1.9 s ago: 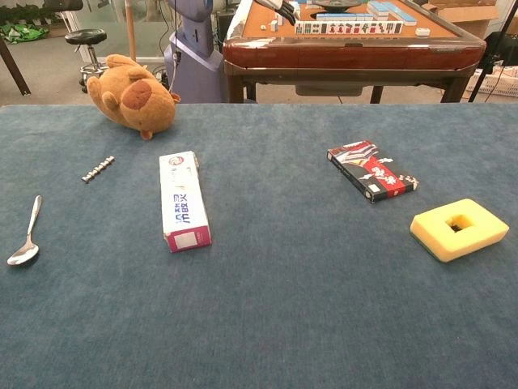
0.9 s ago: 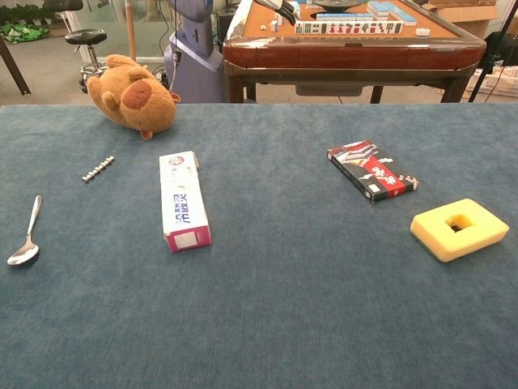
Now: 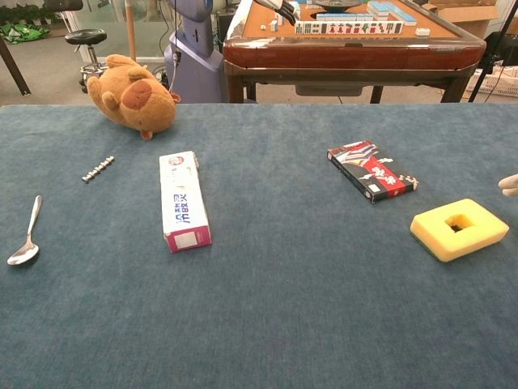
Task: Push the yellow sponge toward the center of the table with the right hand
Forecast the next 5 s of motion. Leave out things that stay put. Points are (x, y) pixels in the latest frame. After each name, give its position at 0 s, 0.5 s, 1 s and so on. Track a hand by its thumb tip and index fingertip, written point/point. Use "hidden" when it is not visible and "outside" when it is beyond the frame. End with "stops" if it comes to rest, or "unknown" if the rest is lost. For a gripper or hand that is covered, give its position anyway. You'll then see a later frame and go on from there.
yellow sponge: (459, 229) (459, 229) (448, 234) (425, 244) (401, 253) (380, 262) (380, 262) (380, 262) (380, 262) (376, 259) (365, 250)
right robot hand: (516, 271)/(503, 192) (515, 280)/(479, 208) (504, 289)/(469, 214) (490, 301)/(448, 220) (470, 309)/(425, 227) (449, 318)/(403, 233) (468, 290)/(419, 208) (443, 269)/(386, 173) (409, 287)/(350, 197) (391, 282)/(335, 192) (373, 271)/(322, 185)

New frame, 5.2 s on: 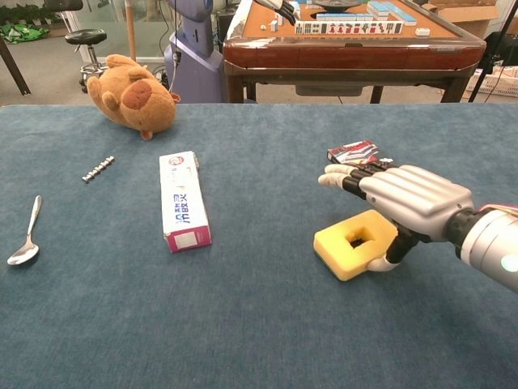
yellow sponge: (359, 245) (349, 233) (340, 218) (332, 214) (323, 213) (321, 214) (321, 214) (321, 214) (319, 213) (308, 208) (293, 199)
right robot hand: (367, 266)/(318, 181) (351, 253)/(309, 169) (343, 236)/(304, 156) (328, 233)/(292, 155) (307, 233)/(273, 155) (314, 228)/(276, 149) (359, 216)/(313, 138) (375, 224)/(329, 149) (358, 229)/(314, 155) (343, 222)/(303, 148) (327, 211)/(294, 139)

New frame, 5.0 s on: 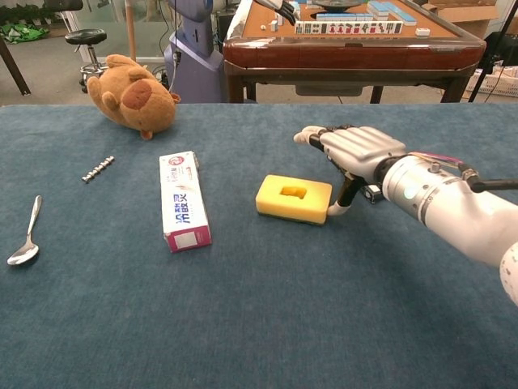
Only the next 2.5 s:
yellow sponge: (293, 199) (286, 194) (286, 190) stops
right robot hand: (327, 211)/(294, 139) (320, 205)/(291, 134) (320, 195)/(293, 126) (319, 185)/(295, 116) (339, 182)/(312, 109) (454, 154)/(414, 60)

